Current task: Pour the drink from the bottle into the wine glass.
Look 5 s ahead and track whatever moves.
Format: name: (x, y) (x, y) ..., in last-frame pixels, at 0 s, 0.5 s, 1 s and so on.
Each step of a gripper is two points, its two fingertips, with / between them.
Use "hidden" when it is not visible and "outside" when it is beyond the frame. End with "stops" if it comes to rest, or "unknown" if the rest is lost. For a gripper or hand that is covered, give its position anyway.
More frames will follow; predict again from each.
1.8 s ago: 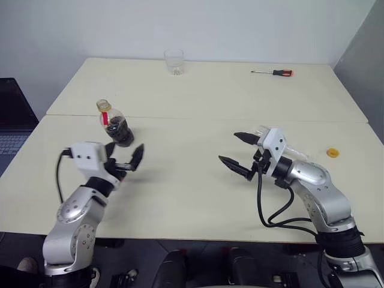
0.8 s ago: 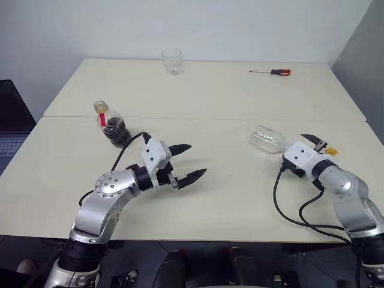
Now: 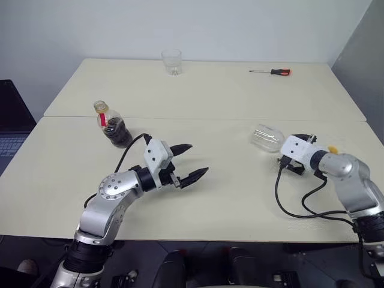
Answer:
clear wine glass: (278, 144) (278, 144) (278, 144) (279, 144) (255, 138) (226, 123) (218, 117) (210, 123) (206, 131) (207, 134) (208, 135)
left gripper: (193, 145)/(209, 167) (195, 145)/(211, 166) (194, 147)/(211, 168) (195, 148)/(212, 169) (197, 147)/(214, 169) (194, 148)/(209, 169) (171, 151)/(189, 167) (157, 150)/(179, 163) (157, 147)/(179, 160) stops
right gripper: (277, 159)/(291, 136) (281, 159)/(289, 136) (287, 160)/(291, 139) (289, 155)/(291, 145) (258, 151)/(261, 146) (219, 140)/(222, 137) (209, 130)/(214, 128) (202, 133)/(207, 133) (196, 140)/(207, 139) (194, 146)/(213, 139) (203, 161)/(220, 144)

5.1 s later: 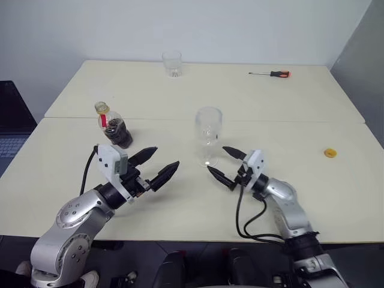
plastic cola bottle: (115, 126) (115, 126) (115, 126) (115, 126) (115, 126) (115, 126) (115, 125) (116, 124) (132, 116) (167, 97) (184, 89)
left gripper: (158, 148)/(179, 161) (118, 149)/(144, 154) (91, 138)/(122, 139) (95, 131)/(125, 135) (99, 124)/(128, 131) (102, 120)/(132, 124) (105, 118)/(132, 121) (107, 117)/(129, 119) (123, 110)/(145, 113) (161, 93)/(182, 101) (179, 86)/(198, 96)
right gripper: (207, 166)/(222, 147) (221, 174)/(235, 146) (214, 164)/(230, 135) (212, 164)/(228, 136) (209, 164)/(226, 137) (206, 163)/(222, 136) (205, 162)/(221, 135) (206, 161)/(222, 133) (210, 157)/(227, 131) (226, 150)/(243, 125) (228, 143)/(246, 118)

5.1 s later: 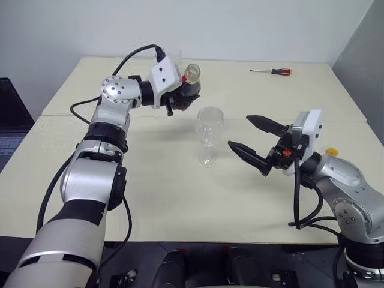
left gripper: (182, 85)/(200, 95) (186, 83)/(203, 97) (191, 82)/(201, 99) (195, 79)/(197, 99) (197, 78)/(191, 97) (197, 78)/(187, 95) (198, 78)/(186, 93) (199, 77)/(185, 91) stops
right gripper: (228, 142)/(246, 117) (228, 128)/(248, 104) (228, 126)/(248, 102) (229, 129)/(249, 104) (227, 127)/(248, 104) (225, 125)/(246, 101) (225, 126)/(246, 102) (226, 127)/(246, 104) (226, 126)/(247, 103) (225, 125)/(246, 102) (224, 129)/(245, 106)

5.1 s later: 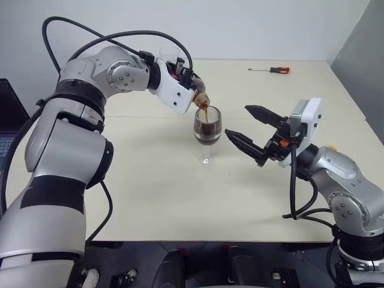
plastic cola bottle: (187, 82) (188, 80) (188, 82) (188, 82) (188, 82) (185, 85) (178, 83) (167, 79) (147, 91) (126, 119) (121, 118)
left gripper: (197, 78)/(182, 91) (198, 77)/(182, 89) (199, 78)/(183, 91) (199, 78)/(183, 91) (197, 77)/(183, 91) (190, 75)/(185, 95) (179, 75)/(187, 90) (165, 74)/(181, 82) (140, 87)/(162, 90) (117, 114)/(140, 115) (112, 112)/(134, 114)
right gripper: (224, 130)/(245, 107) (224, 130)/(245, 107) (225, 130)/(245, 107) (225, 130)/(245, 108) (225, 131)/(245, 108) (225, 132)/(245, 109) (223, 140)/(242, 116) (220, 150)/(238, 123) (220, 164)/(236, 135) (224, 167)/(242, 141) (225, 158)/(247, 136)

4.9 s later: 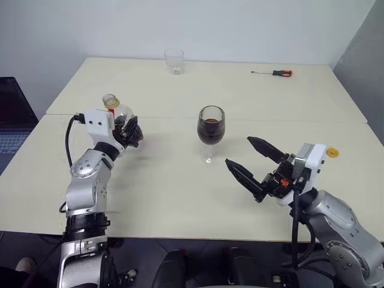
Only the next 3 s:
plastic cola bottle: (124, 119) (112, 116) (115, 126) stops
left gripper: (115, 114)/(137, 116) (103, 110)/(125, 111) (105, 120)/(128, 121) (107, 124)/(136, 127) (120, 142)/(148, 144) (134, 161)/(160, 161) (142, 172)/(167, 171)
right gripper: (226, 159)/(247, 137) (222, 153)/(245, 131) (222, 151)/(244, 129) (225, 151)/(248, 132) (241, 156)/(265, 144) (256, 160)/(282, 155) (266, 163)/(293, 161)

